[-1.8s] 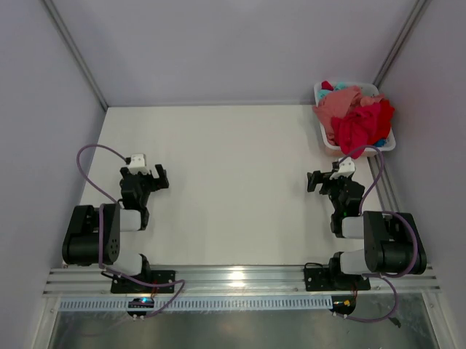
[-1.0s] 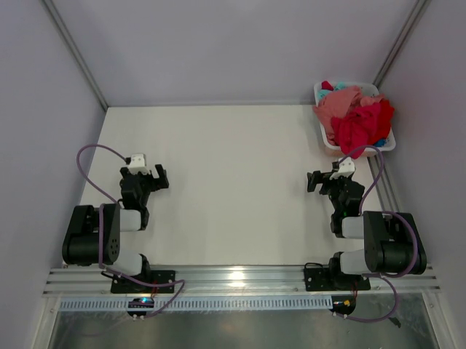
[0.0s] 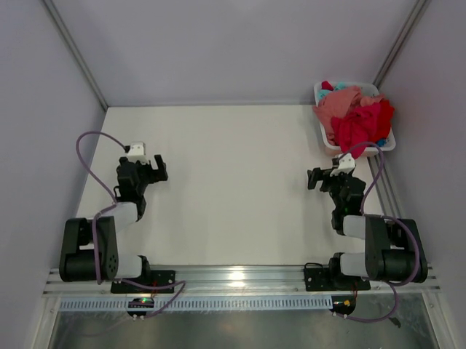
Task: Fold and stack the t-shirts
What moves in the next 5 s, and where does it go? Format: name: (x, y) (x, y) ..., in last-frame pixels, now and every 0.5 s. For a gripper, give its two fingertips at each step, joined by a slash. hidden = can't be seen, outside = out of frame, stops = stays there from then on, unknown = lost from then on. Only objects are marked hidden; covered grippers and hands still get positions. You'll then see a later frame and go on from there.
crimson t-shirt: (355, 129) (355, 129) (355, 129) (355, 129) (355, 129) (355, 129) (354, 127) (351, 116) (320, 128) (280, 151) (275, 160)
robot's left gripper: (141, 165)/(164, 164) (136, 151)/(161, 152) (144, 142)/(167, 144) (170, 125)/(185, 132) (193, 130)/(209, 141) (184, 136)/(203, 145) (180, 147)/(198, 156) (179, 149)/(197, 157) (170, 141)/(190, 149) (167, 141)/(188, 147) (165, 140)/(186, 148)
robot's right gripper: (309, 170)/(332, 167) (309, 150)/(333, 144) (312, 126)/(336, 118) (307, 131)/(328, 125) (340, 125)/(367, 125) (354, 125)/(356, 125) (350, 127)/(351, 127) (353, 104)/(354, 104) (322, 103)/(323, 102) (275, 138)/(276, 137) (278, 153)/(279, 153)

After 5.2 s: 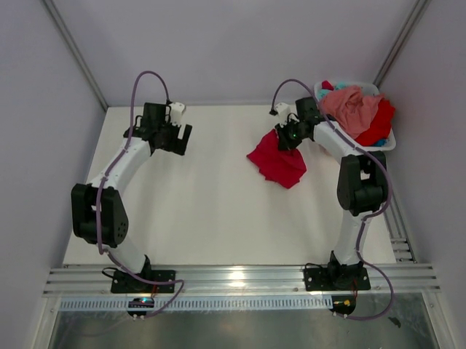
crimson t-shirt: (277, 161) (263, 168) (248, 175) (233, 182) (233, 182) (233, 182) (233, 183) (233, 184) (219, 162) (196, 128) (202, 158)
robot's left gripper: (164, 142)/(185, 149) (164, 144)/(185, 151) (163, 145)/(184, 152) (174, 142)/(193, 149) (198, 162)/(211, 174) (218, 165)/(230, 179) (222, 165)/(231, 172) (227, 180)/(227, 180) (218, 123)/(218, 123) (189, 77)/(190, 77) (210, 119)/(210, 119)
robot's right gripper: (279, 148)/(279, 148) (227, 139)/(227, 139) (234, 189)/(240, 174) (252, 176)/(262, 159) (264, 166)/(278, 153) (283, 153)/(300, 145) (298, 143)/(318, 138) (296, 145)/(315, 140) (291, 147)/(310, 142) (283, 151)/(301, 144) (271, 155)/(288, 147)

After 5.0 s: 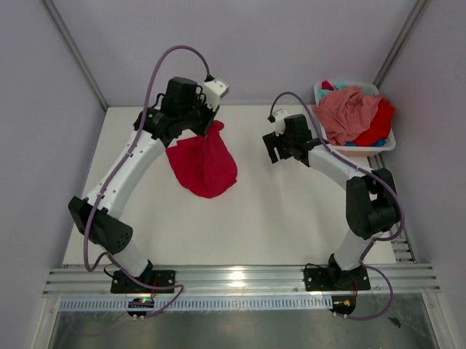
crimson t-shirt: (203, 161) (216, 172) (224, 184) stops
robot's left gripper: (213, 124)/(213, 124) (244, 178)/(244, 178) (243, 198)/(250, 217) (219, 156)/(236, 172) (196, 144)/(216, 155) (192, 149)/(212, 158) (181, 152)/(202, 159) stops
robot's right gripper: (270, 155)/(288, 146) (265, 150)/(283, 141) (266, 151)/(283, 141) (263, 173)/(276, 161) (261, 186)/(269, 171) (256, 188)/(264, 174) (242, 192)/(248, 177) (241, 203)/(246, 188) (235, 199)/(239, 184) (238, 203)/(244, 189) (243, 200)/(243, 199)

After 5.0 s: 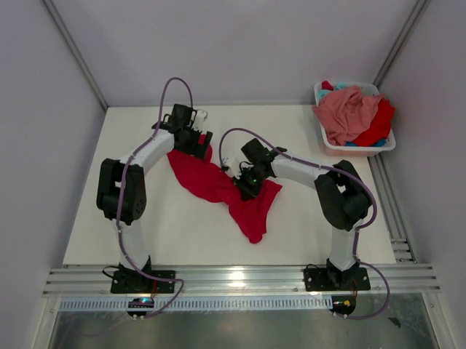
crimson t-shirt: (225, 187) (225, 187) (225, 187) (225, 187) (226, 184) (228, 165) (219, 120) (223, 139) (222, 141) (217, 129) (222, 87)
robot's left gripper: (184, 150)/(205, 157) (186, 155)/(205, 164) (180, 149)/(199, 159) (182, 147)/(200, 157) (190, 152)/(190, 152) (183, 123)/(183, 123) (156, 90)/(156, 90) (148, 109)/(148, 109) (156, 124)/(156, 124) (159, 105)/(159, 105) (147, 57)/(147, 57)
robot's right gripper: (243, 200)/(243, 199) (244, 200)/(244, 200) (243, 200)/(244, 200) (243, 200)/(244, 200) (244, 201)/(244, 201) (254, 171)/(254, 171) (268, 110)/(268, 110) (273, 133)/(273, 133) (274, 150)/(274, 150) (273, 117)/(273, 117) (278, 71)/(278, 71)

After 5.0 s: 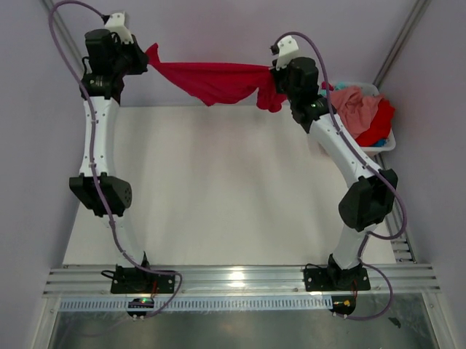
crimson t-shirt: (222, 82) (227, 143) (219, 126) (227, 128) (237, 161) (233, 186) stops
robot's left gripper: (147, 58)/(147, 58) (160, 111)/(160, 111) (160, 95)/(160, 95) (163, 102)/(163, 102) (145, 129)/(163, 132) (147, 135)/(168, 139) (180, 173)/(195, 182) (167, 188)/(183, 199) (169, 180)/(185, 190) (181, 175)/(191, 182) (177, 172)/(188, 179)
robot's right gripper: (279, 72)/(279, 72) (283, 133)/(283, 133) (277, 115)/(277, 115) (279, 113)/(279, 113) (282, 151)/(284, 150) (275, 177)/(286, 164) (276, 184)/(288, 170) stops

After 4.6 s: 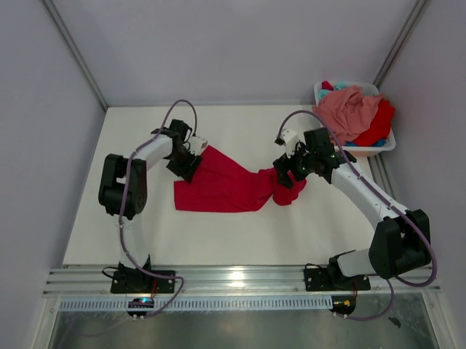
crimson t-shirt: (233, 186) (233, 186) (233, 186) (233, 186) (233, 185) (233, 185) (233, 184) (233, 184) (233, 183) (232, 178) (230, 160)
robot's left gripper: (180, 176)/(190, 182) (176, 175)/(187, 182) (173, 188)/(184, 195) (175, 182)/(186, 190) (175, 181)/(186, 188) (174, 176)/(185, 183) (179, 179)/(183, 182) (182, 179)/(182, 179) (182, 176)/(182, 176) (181, 177)/(181, 177) (178, 174)/(178, 174)
robot's right gripper: (278, 182)/(291, 168) (278, 182)/(291, 168) (278, 181)/(291, 168) (278, 182)/(292, 169) (278, 182)/(292, 169) (278, 182)/(292, 169) (278, 182)/(292, 169) (277, 183)/(292, 169) (271, 184)/(284, 168) (273, 184)/(273, 183) (293, 152)/(293, 152)

